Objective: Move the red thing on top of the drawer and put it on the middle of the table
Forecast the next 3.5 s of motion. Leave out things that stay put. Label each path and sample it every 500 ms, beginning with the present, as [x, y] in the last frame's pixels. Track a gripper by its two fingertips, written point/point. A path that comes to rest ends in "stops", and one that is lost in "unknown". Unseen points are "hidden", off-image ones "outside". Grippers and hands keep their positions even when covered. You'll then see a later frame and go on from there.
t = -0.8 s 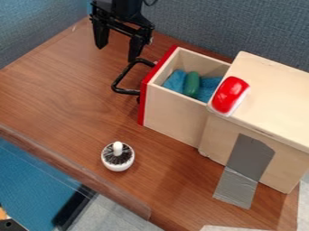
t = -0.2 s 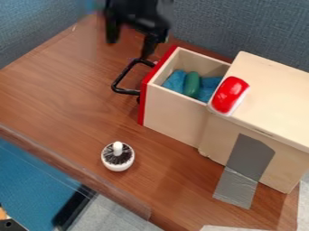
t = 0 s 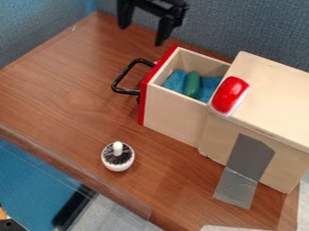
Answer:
red and white toy sushi: [230, 96] [230, 96] [230, 96] [229, 96] [216, 88] [130, 91] [63, 100] [61, 126]
black robot gripper: [123, 27]/[158, 45] [188, 45]/[225, 67] [223, 60]/[260, 87] [217, 84]/[243, 106] [203, 83]/[226, 102] [119, 87]/[144, 102] [53, 99]/[79, 110] [54, 126]/[76, 135]

